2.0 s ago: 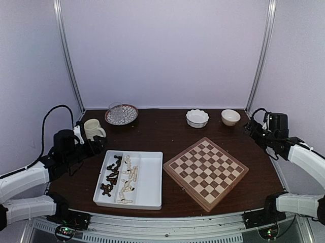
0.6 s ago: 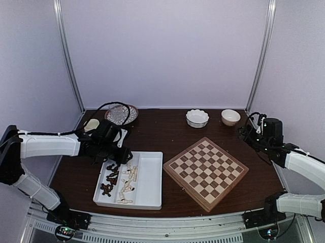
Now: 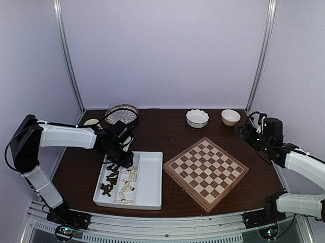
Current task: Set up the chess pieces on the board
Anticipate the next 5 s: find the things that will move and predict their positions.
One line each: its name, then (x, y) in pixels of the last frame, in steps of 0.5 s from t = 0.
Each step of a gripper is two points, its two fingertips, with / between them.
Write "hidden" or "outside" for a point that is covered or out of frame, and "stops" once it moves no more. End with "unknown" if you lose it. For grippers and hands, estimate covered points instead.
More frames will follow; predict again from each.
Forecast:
tall cream chess piece: (129, 166) (129, 166) (128, 167) hidden (137, 156) (154, 164) (161, 169) (161, 169) hidden hidden (183, 149)
robot's left gripper: (125, 162)/(132, 165) (127, 165)/(133, 167) (127, 165)/(131, 167) (127, 159)/(130, 161) (135, 158)/(137, 160) (155, 166)/(157, 169) (160, 170)/(161, 173) (160, 168)/(161, 172) (159, 168)/(161, 172) (158, 164)/(163, 174) (148, 151)/(158, 164)
robot's right gripper: (237, 128)/(249, 137) (237, 128)/(249, 137) (237, 128)/(249, 137) (237, 128)/(249, 137) (210, 132)/(222, 133) (175, 152)/(185, 145) (164, 163)/(172, 159) (159, 166)/(164, 163) (158, 168)/(162, 166) (161, 165)/(162, 164) (184, 145)/(187, 144)

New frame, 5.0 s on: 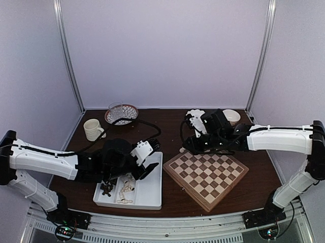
tall cream chess piece: (183, 149) (213, 144) (220, 149) (220, 151) (220, 151) (220, 152) (220, 152) (220, 152) hidden hidden hidden
robot's left gripper: (148, 151)/(158, 164) (128, 142)/(142, 152) (125, 145)/(139, 154) (125, 147)/(139, 156) (126, 148)/(139, 157) (126, 148)/(140, 158) (125, 148)/(139, 158) (123, 151)/(133, 156) (127, 156)/(133, 160) (126, 158)/(132, 162) (126, 160)/(131, 164)
robot's right gripper: (184, 145)/(187, 144) (214, 140)/(217, 139) (220, 145)/(223, 145) (220, 147)/(223, 147) (220, 147)/(222, 147) (218, 148)/(224, 148) (218, 141)/(228, 140) (205, 139)/(214, 136) (200, 143)/(209, 139) stops

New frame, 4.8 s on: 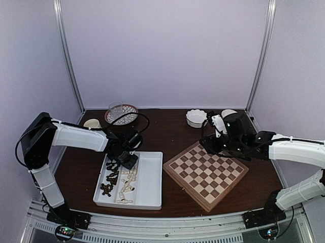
small cream chess pawn: hidden hidden hidden hidden hidden (159, 156) (163, 160) hidden hidden hidden (180, 153)
robot's left gripper: (126, 160)/(132, 163) (127, 161)/(132, 164) (127, 162)/(130, 164) (141, 161)/(144, 163) (154, 157)/(156, 160) (158, 155)/(160, 159) (161, 160)/(163, 163) (160, 159)/(162, 162) (159, 158)/(161, 162) (158, 156)/(160, 161) (152, 149)/(157, 157)
robot's right gripper: (199, 142)/(209, 138) (199, 142)/(209, 138) (199, 142)/(208, 139) (182, 141)/(190, 139) (165, 147)/(171, 145) (164, 151)/(169, 150) (163, 153)/(166, 153) (160, 158)/(164, 158) (159, 159)/(162, 158) (159, 158)/(160, 158) (172, 152)/(173, 152)

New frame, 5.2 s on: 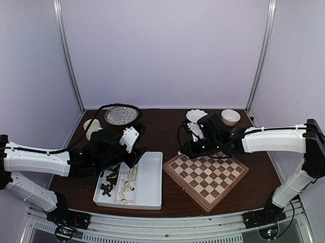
small cream chess pawn: (180, 153) hidden hidden hidden hidden hidden hidden hidden (216, 158) stops
robot's left gripper: (141, 140)/(148, 148) (126, 134)/(136, 141) (127, 138)/(137, 145) (127, 139)/(137, 146) (127, 140)/(137, 147) (127, 139)/(137, 146) (127, 139)/(137, 146) (127, 139)/(137, 147) (124, 140)/(136, 148) (125, 149)/(131, 153) (132, 161)/(136, 165)
robot's right gripper: (181, 151)/(183, 150) (203, 146)/(205, 146) (213, 150)/(215, 150) (215, 153)/(217, 153) (215, 154)/(217, 154) (215, 155)/(217, 154) (215, 156)/(218, 155) (214, 156)/(219, 155) (214, 152)/(220, 150) (207, 141)/(213, 139) (196, 139)/(202, 138)

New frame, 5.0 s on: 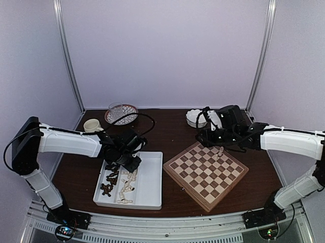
robot's left gripper: (132, 160)/(136, 164) (132, 165)/(136, 168) (131, 166)/(134, 168) (126, 159)/(133, 164) (126, 166)/(133, 171) (128, 171)/(133, 173) (132, 170)/(136, 173) (129, 168)/(133, 171) stops

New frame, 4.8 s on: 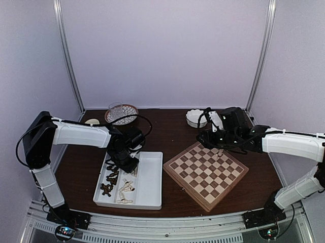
cream chess piece: hidden hidden hidden hidden hidden (139, 157) (147, 155) (160, 151) (167, 153) stops
robot's left gripper: (127, 168)/(131, 171) (126, 167)/(131, 171) (125, 167)/(129, 171) (126, 169)/(130, 172) (124, 164)/(126, 166) (130, 161)/(132, 163) (146, 153)/(148, 153) (160, 151)/(162, 150) (168, 154)/(169, 153) (170, 154)/(172, 154) (170, 153)/(173, 152)
robot's right gripper: (197, 138)/(203, 136) (197, 138)/(203, 136) (197, 138)/(203, 137) (197, 138)/(203, 137) (196, 140)/(202, 138) (187, 143)/(193, 141) (175, 156)/(181, 149) (171, 163)/(178, 152) (169, 161)/(177, 151) (167, 161)/(173, 152) (169, 157)/(171, 154)

